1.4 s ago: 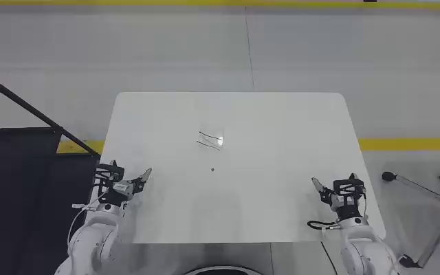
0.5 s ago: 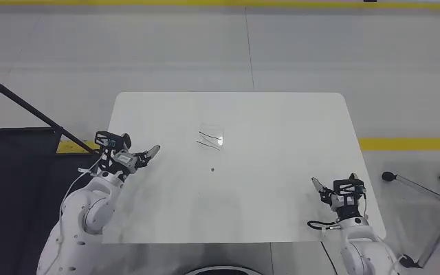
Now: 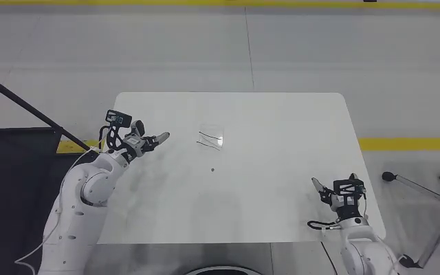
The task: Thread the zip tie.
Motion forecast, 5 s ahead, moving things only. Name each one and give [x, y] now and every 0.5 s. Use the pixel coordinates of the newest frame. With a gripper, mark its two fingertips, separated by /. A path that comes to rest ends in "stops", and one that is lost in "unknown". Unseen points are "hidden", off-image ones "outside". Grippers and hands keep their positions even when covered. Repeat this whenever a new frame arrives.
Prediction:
black zip tie: [210, 136] [210, 136] [210, 136] [210, 136] [210, 136] [210, 136] [210, 136] [210, 136] [209, 134] [212, 127] [221, 119]
robot's left gripper: [139, 123]/[170, 135] [149, 124]/[177, 129] [178, 126]/[198, 121] [179, 130]/[201, 122] [185, 130]/[209, 124] [194, 129]/[207, 126] [196, 130]/[206, 128] [199, 130]/[204, 129] [200, 129]/[201, 128] [198, 119]/[198, 119] [207, 112]/[207, 112]
robot's right gripper: [311, 179]/[354, 175] [311, 179]/[354, 175] [311, 179]/[354, 175] [311, 179]/[354, 175] [311, 179]/[354, 175] [311, 179]/[354, 175] [311, 179]/[354, 175] [311, 179]/[354, 175] [311, 179]/[354, 175] [311, 178]/[355, 174] [296, 159]/[330, 157]

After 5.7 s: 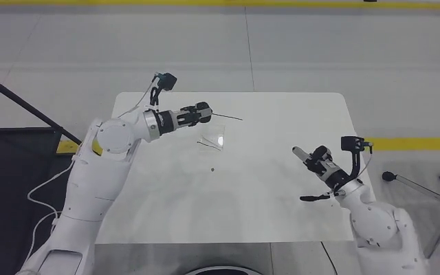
black zip tie: [225, 116] [244, 125] [257, 133] [261, 139] [262, 140] [262, 140] [271, 132] [282, 124] [282, 123] [279, 121] [277, 122]
robot's left gripper: [213, 110]/[213, 110] [232, 117]/[232, 118] [245, 124]/[245, 124] [250, 129]/[250, 129] [251, 129]/[251, 129] [252, 129]/[252, 130] [241, 108]/[253, 115] [238, 106]/[253, 114] [244, 109]/[261, 115] [265, 119]/[276, 120] [273, 118]/[280, 118]
robot's right gripper: [293, 149]/[318, 150] [296, 140]/[289, 150] [278, 139]/[276, 147] [269, 139]/[268, 143] [266, 139]/[265, 142] [266, 140]/[266, 140] [278, 132]/[278, 132] [285, 127]/[285, 127] [291, 124]/[291, 124] [283, 124]/[283, 124] [281, 125]/[281, 125]

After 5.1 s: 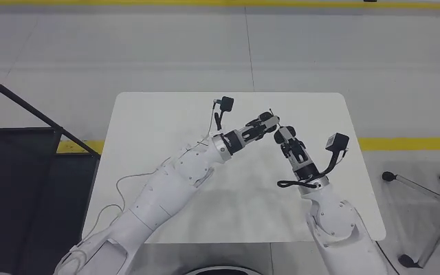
black zip tie: [277, 122] [276, 124] [273, 123] [251, 117] [195, 117] [182, 124] [149, 134] [136, 141] [131, 141] [127, 141] [126, 142]
robot's left gripper: [274, 118]/[280, 117] [276, 118]/[280, 118] [277, 117]/[278, 117] [253, 105]/[253, 105] [183, 113]/[183, 113] [178, 117]/[178, 117] [133, 128]/[133, 128] [130, 136]/[130, 136] [128, 135]/[128, 135] [121, 137]/[121, 137] [120, 137]/[120, 137]
robot's right gripper: [281, 126]/[281, 126] [280, 127]/[280, 127] [279, 128]/[279, 128] [284, 122]/[286, 131] [244, 136]/[266, 131] [240, 138]/[263, 132] [192, 156]/[224, 131] [178, 155]/[210, 126] [176, 150]/[208, 124] [184, 145]/[209, 128] [186, 146]/[205, 134]

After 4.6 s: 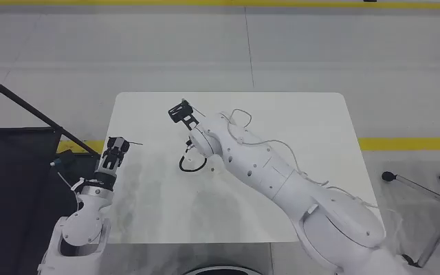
black zip tie: [126, 142] [126, 142] [126, 142] [126, 142] [126, 142] [143, 138] [160, 133] [176, 139] [191, 148] [206, 156] [212, 160]
black zip tie: hidden hidden hidden hidden hidden hidden [192, 106] [200, 112] [210, 121] [219, 129] [219, 134]
robot's left gripper: [121, 137]/[121, 137] [120, 137]/[120, 137] [120, 137]/[120, 137] [120, 137]/[120, 137] [121, 137]/[121, 137] [135, 133]/[136, 133] [158, 127]/[158, 127] [173, 129]/[173, 129] [193, 137]/[194, 137] [209, 146]/[209, 146] [217, 154]/[217, 154]
robot's right gripper: [185, 144]/[208, 130] [187, 146]/[204, 135] [190, 145]/[204, 136] [194, 142]/[201, 138] [197, 135]/[197, 134] [193, 115]/[194, 115] [190, 93]/[191, 93] [219, 120]/[219, 120] [226, 128]/[226, 128] [229, 123]/[230, 123] [226, 130]/[227, 130]

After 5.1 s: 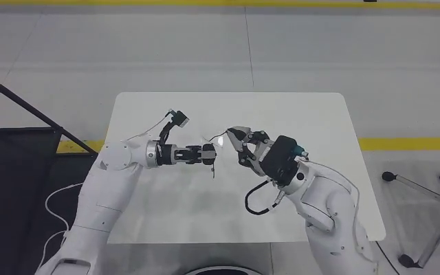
black zip tie: [219, 135] [212, 142] [214, 143] stops
robot's right gripper: [226, 130]/[227, 130] [216, 140]/[216, 140] [219, 141]/[219, 140] stops

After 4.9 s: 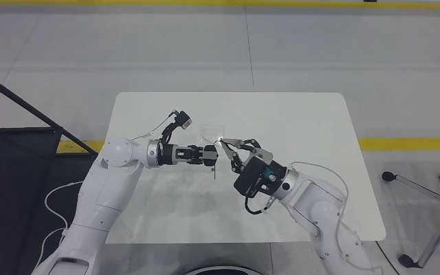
black zip tie: [217, 142] [217, 142] [217, 142] [216, 145] [212, 152] [216, 149] [219, 146] [221, 144] [217, 145] [220, 139] [217, 140]
robot's right gripper: [219, 140]/[220, 140] [219, 141]/[219, 141] [219, 141]/[219, 141] [214, 150]/[214, 150] [209, 160]/[209, 159] [212, 152]/[212, 151] [218, 142]/[219, 142] [227, 132]/[227, 132] [216, 143]/[216, 143] [221, 134]/[222, 133] [218, 134]/[218, 134]

